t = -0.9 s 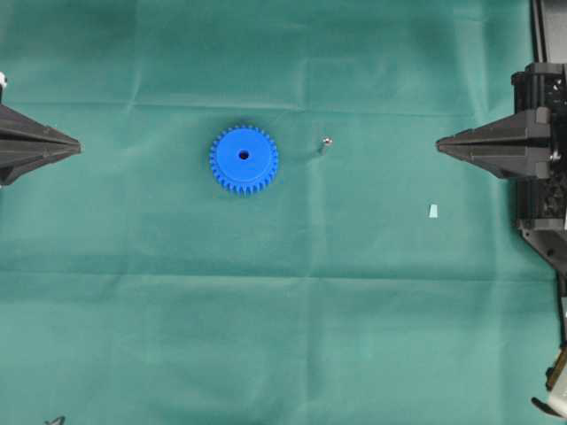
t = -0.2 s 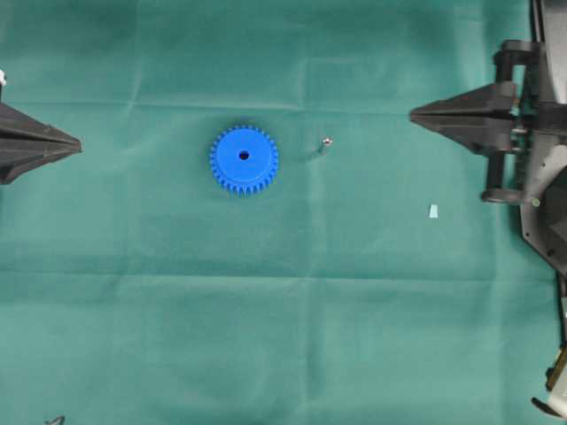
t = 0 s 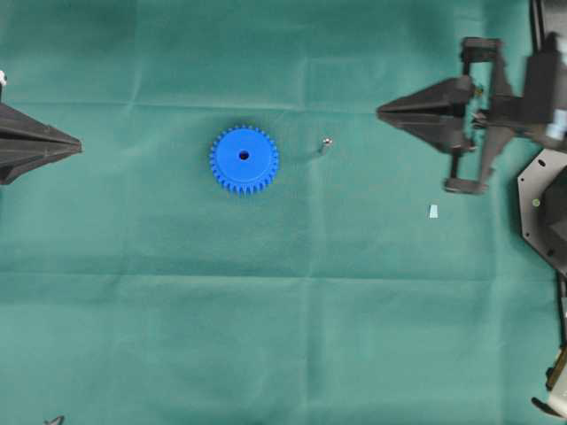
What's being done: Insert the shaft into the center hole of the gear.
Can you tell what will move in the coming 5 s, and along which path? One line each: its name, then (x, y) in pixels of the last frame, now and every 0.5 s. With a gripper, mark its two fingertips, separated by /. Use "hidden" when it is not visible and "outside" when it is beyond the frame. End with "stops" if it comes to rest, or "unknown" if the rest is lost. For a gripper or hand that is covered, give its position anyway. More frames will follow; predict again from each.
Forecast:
small metal shaft: (326, 145) (326, 145) (326, 145) (326, 145) (328, 141) (330, 128) (326, 118) (265, 131) (250, 140) (245, 144) (243, 143)
robot's right gripper: (382, 121)/(384, 105) (320, 152)/(330, 100) (316, 156)/(329, 111) (321, 142)/(325, 128) (321, 144)/(324, 134) (325, 127)/(328, 116) (325, 123)/(328, 112) (261, 137)/(264, 126) (245, 144)/(247, 133) (240, 148)/(242, 137) (239, 146)/(241, 136)

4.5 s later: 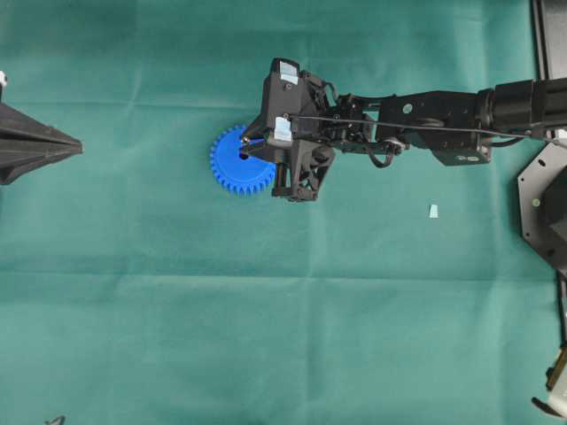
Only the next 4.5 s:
small metal shaft: (245, 144) (243, 143) (241, 141) (238, 142) (234, 144) (230, 145) (236, 146) (246, 151) stops
robot's right gripper: (240, 148)/(242, 137) (239, 146)/(241, 136) (234, 146)/(237, 135) (233, 146)/(236, 136) (232, 151)/(235, 140) (229, 153)/(232, 143) (236, 154)/(239, 143) (240, 153)/(243, 143) (235, 160)/(238, 150) (232, 178)/(242, 139)

